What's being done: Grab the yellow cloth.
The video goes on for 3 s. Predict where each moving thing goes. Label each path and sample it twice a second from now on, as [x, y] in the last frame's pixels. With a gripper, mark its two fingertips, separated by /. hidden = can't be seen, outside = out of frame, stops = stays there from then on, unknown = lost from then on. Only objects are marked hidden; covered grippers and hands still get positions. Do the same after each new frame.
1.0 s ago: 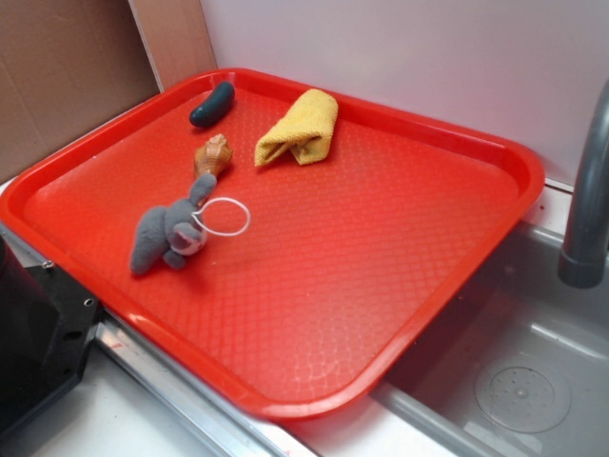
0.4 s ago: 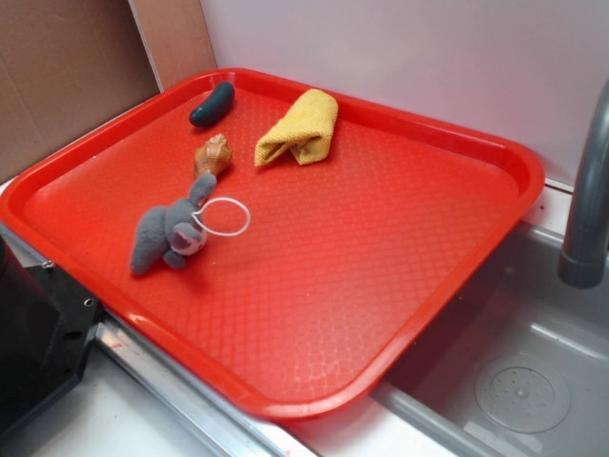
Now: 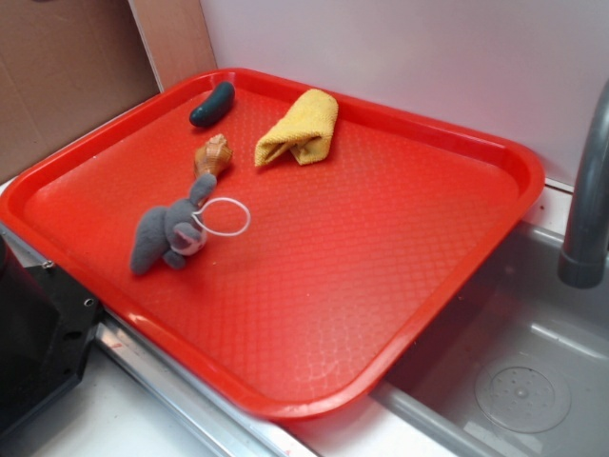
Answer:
yellow cloth: [301, 130] [301, 130] [301, 130] [309, 130] [310, 132] [282, 116] [235, 85]
robot's right gripper: outside [201, 33]/[269, 8] [244, 97]/[308, 74] [291, 134]/[353, 116] [316, 138]/[359, 125] [318, 145]/[341, 138] [262, 75]/[284, 73]

